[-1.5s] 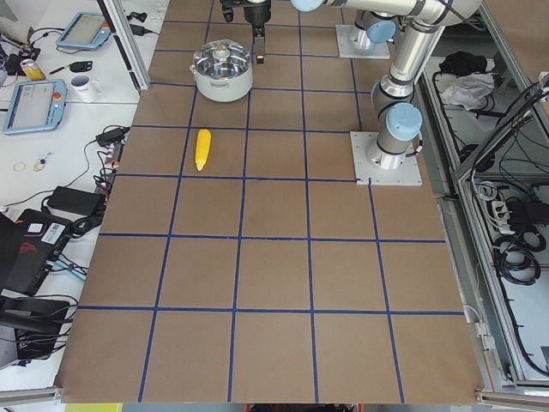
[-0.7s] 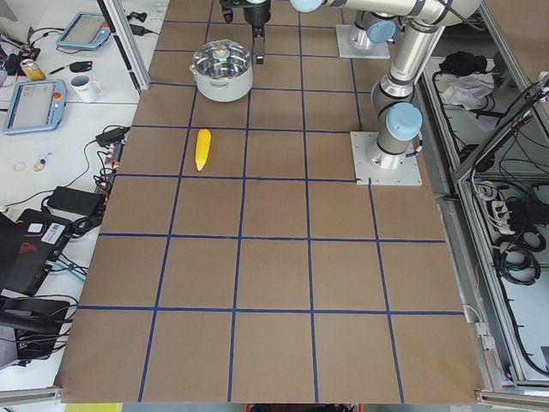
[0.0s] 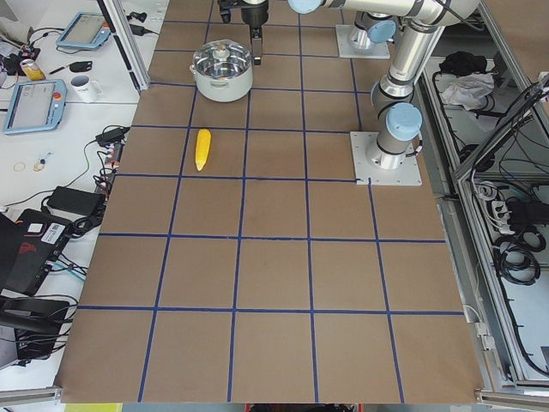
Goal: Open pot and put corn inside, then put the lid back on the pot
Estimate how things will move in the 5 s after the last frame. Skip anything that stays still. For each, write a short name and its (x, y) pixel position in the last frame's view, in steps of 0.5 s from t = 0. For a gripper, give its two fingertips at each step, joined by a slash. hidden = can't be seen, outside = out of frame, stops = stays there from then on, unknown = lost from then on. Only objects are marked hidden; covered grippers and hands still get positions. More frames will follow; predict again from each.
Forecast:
glass pot lid: (221, 58) (221, 58) (221, 58) (221, 58) (221, 58) (221, 58) (234, 41) (248, 21) (263, 2) stops
robot's left gripper: (257, 65)/(256, 47) (248, 68)/(247, 49) (237, 78)/(231, 59) (224, 80)/(206, 63) (227, 93)/(204, 84) (218, 114)/(193, 110) (214, 127)/(190, 125) (218, 138)/(195, 138) (214, 142)/(191, 143) stops
robot's right gripper: outside (220, 30)/(225, 18) (215, 52)/(220, 39) (216, 56)/(221, 45) (217, 56)/(220, 49) (216, 51)/(219, 45) (220, 28)/(222, 22) outside outside outside outside

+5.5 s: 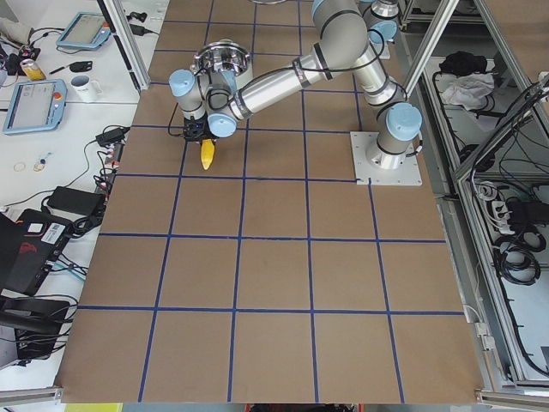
yellow corn cob: (207, 148) (204, 126) (205, 104) (209, 81) (212, 58) (214, 50) (215, 48) (219, 50) (223, 54) stops
robot's left gripper: (214, 145)/(203, 146) (209, 131)/(199, 132) (207, 84)/(199, 85) (208, 50)/(200, 50) (215, 45)/(208, 45) (216, 47)/(208, 47) (217, 43)/(210, 43) (220, 46)/(213, 47) (226, 48)/(219, 49) stops

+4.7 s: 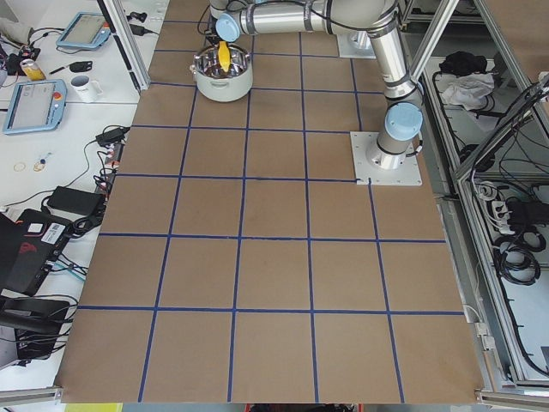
yellow corn cob: (224, 56) (222, 60) (221, 64) (220, 67) stops
robot's left gripper: (226, 49)/(219, 50) (224, 52)/(217, 53) (224, 57)/(215, 58) (228, 54)/(208, 55) (223, 55)/(201, 55) (222, 62)/(196, 59) (243, 59)/(217, 51) (241, 63)/(222, 51) (235, 65)/(227, 50) (235, 60)/(234, 43) (242, 61)/(242, 44)
robot's right gripper: outside outside outside outside outside outside (225, 24)/(227, 17) (215, 44)/(219, 38) (214, 51)/(217, 44) stops

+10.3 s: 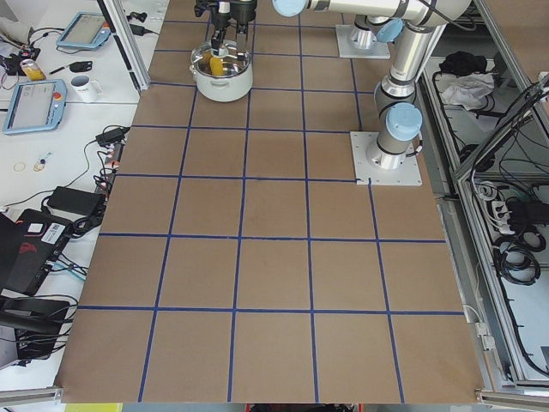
robot's right gripper: (215, 54)/(219, 48) (216, 54)/(220, 48) (216, 54)/(220, 47) (216, 53)/(219, 46) (216, 53)/(219, 46) (216, 53)/(220, 47) (217, 55)/(220, 48) (217, 56)/(221, 49) (217, 57)/(221, 49) (216, 54)/(222, 41) (232, 17)/(236, 5)

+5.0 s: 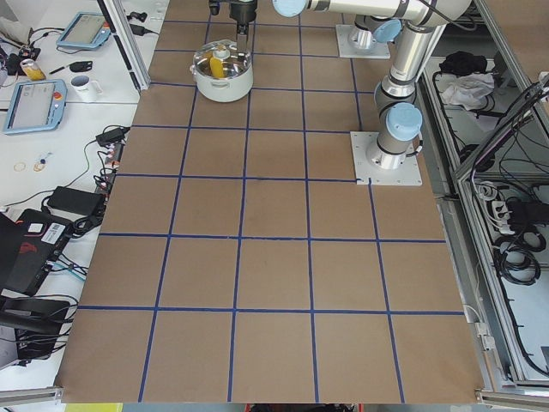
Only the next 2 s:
robot's right gripper: (231, 18)/(236, 6) outside outside stops

